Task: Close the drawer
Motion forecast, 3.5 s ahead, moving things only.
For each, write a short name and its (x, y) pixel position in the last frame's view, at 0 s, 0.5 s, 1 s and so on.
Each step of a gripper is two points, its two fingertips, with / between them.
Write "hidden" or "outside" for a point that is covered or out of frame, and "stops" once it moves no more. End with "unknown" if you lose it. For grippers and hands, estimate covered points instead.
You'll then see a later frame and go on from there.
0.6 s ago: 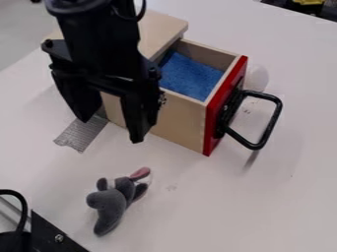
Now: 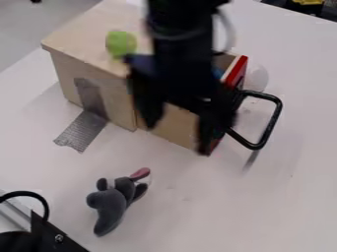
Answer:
wooden drawer with red front: (191, 97) (191, 97) (191, 97) (179, 93) (160, 86) (140, 79) (128, 74) (127, 74)
black robot gripper: (150, 129)/(204, 154) (188, 124)/(236, 148) (227, 119)/(268, 141) (229, 114)/(265, 135) (206, 110)/(238, 129) (183, 107)/(211, 124) (166, 105)/(194, 122) (158, 108)/(191, 124)

